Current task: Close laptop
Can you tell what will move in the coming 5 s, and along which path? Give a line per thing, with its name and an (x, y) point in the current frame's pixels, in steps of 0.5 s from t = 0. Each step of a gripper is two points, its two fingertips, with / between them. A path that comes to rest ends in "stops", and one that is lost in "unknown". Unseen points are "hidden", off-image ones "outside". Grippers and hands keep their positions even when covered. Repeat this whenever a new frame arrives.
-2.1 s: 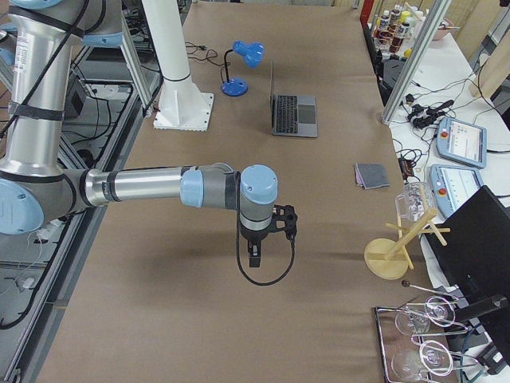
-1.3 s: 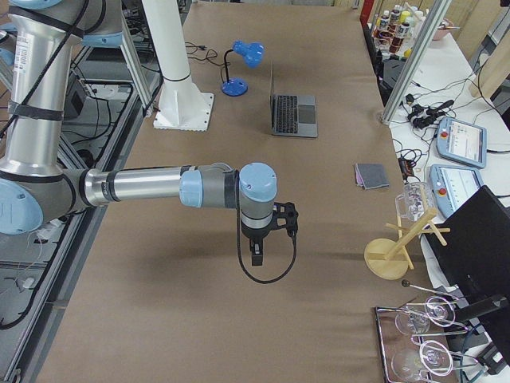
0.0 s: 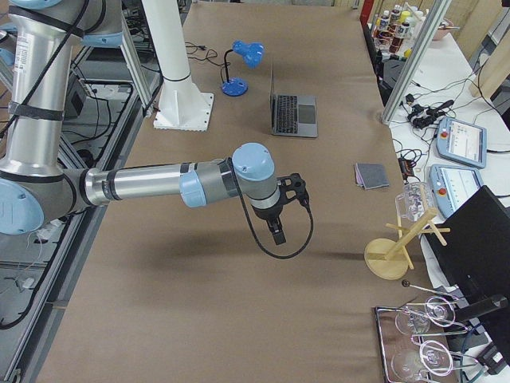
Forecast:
robot's left gripper: outside outside (302, 2)/(296, 6) (293, 18)/(288, 21) (284, 28)/(281, 29) (277, 39)/(277, 39) (270, 48)/(270, 48) (265, 55)/(265, 55) (262, 59)/(262, 59) (261, 65)/(261, 65) (263, 68)/(263, 68)
robot's right gripper: (271, 214)/(280, 240) (275, 192)/(281, 218) (276, 170)/(278, 193) (267, 146)/(265, 167) (255, 132)/(252, 147) (247, 129)/(247, 129) (239, 124)/(239, 124) (242, 107)/(242, 107) (243, 96)/(243, 96) (246, 95)/(246, 95) (248, 94)/(248, 94)

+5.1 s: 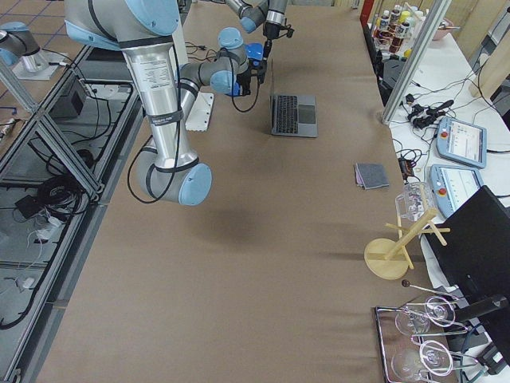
robot's left gripper: (263, 68)/(263, 68) (264, 68)/(264, 68) (264, 68)/(264, 68) (266, 68)/(266, 68) (274, 69)/(274, 69) (284, 68)/(284, 68) (293, 70)/(293, 70) (302, 74)/(302, 74) (310, 78)/(310, 78) (316, 84)/(316, 84) (314, 94)/(314, 94)
robot's right gripper: (249, 94)/(249, 94) (257, 94)/(257, 94) (267, 98)/(267, 98) (272, 99)/(272, 99) (277, 100)/(277, 100) (285, 101)/(285, 101) (294, 104)/(294, 104) (301, 106)/(301, 106) (308, 109)/(308, 109) (314, 120)/(314, 120) (317, 127)/(317, 127)

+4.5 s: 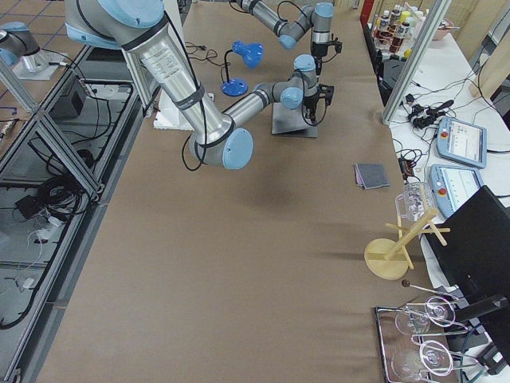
robot's left gripper: (316, 84)/(316, 84) (314, 94)/(314, 94) (315, 94)/(315, 94) (314, 79)/(314, 79) (306, 47)/(305, 51) (308, 6)/(302, 14) outside outside stops
robot's right gripper: (314, 120)/(314, 120) (317, 127)/(317, 127) (322, 123)/(322, 123) (328, 123)/(328, 123) (331, 135)/(331, 144) (317, 172)/(319, 193) (276, 228)/(280, 253) (241, 263)/(243, 291) (235, 270)/(236, 298) (246, 251)/(247, 279) (248, 228)/(250, 255)

